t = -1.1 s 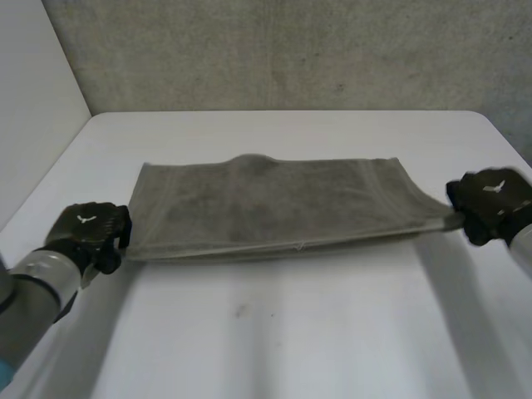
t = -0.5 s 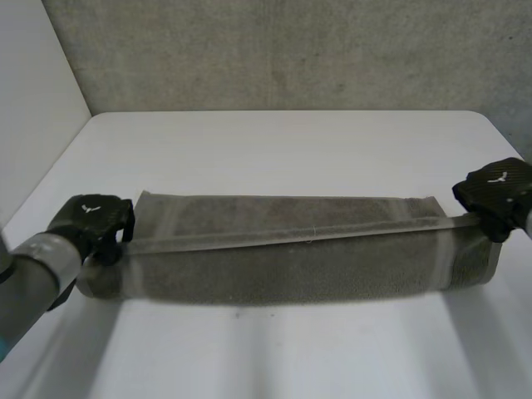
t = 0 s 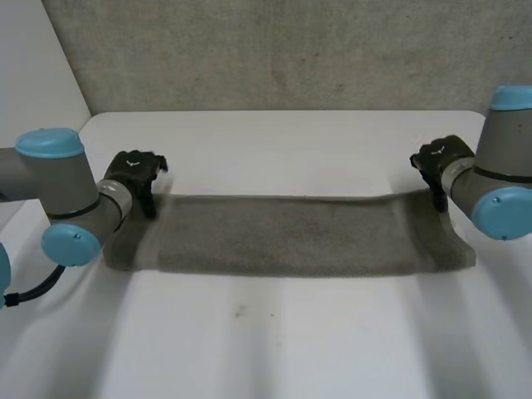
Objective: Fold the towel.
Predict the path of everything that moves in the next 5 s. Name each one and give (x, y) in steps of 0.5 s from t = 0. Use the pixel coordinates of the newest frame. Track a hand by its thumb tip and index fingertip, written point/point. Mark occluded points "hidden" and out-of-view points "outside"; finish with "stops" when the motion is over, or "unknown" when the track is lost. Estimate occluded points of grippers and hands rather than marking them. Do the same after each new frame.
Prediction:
grey towel: (289, 235) (293, 234) (297, 233) (337, 241) (314, 245) (286, 247) (284, 248) (276, 247) (268, 245) (259, 257) (259, 255)
left hand: (150, 214)/(165, 169) (147, 238)/(163, 177) (144, 261)/(161, 185) (139, 257)/(156, 175) (141, 193)/(145, 99) (152, 154)/(150, 52) (166, 152)/(167, 51) (171, 159)/(174, 61) (175, 169)/(179, 75) (202, 209)/(208, 124) (222, 218)/(230, 137)
right hand: (441, 208)/(414, 162) (460, 228)/(439, 193) (478, 248)/(464, 225) outside (212, 254)/(195, 249) (247, 254)/(221, 231) (306, 254)/(265, 201) (277, 263)/(245, 224) (226, 276)/(209, 259) (255, 271)/(234, 222) (318, 206)/(297, 128)

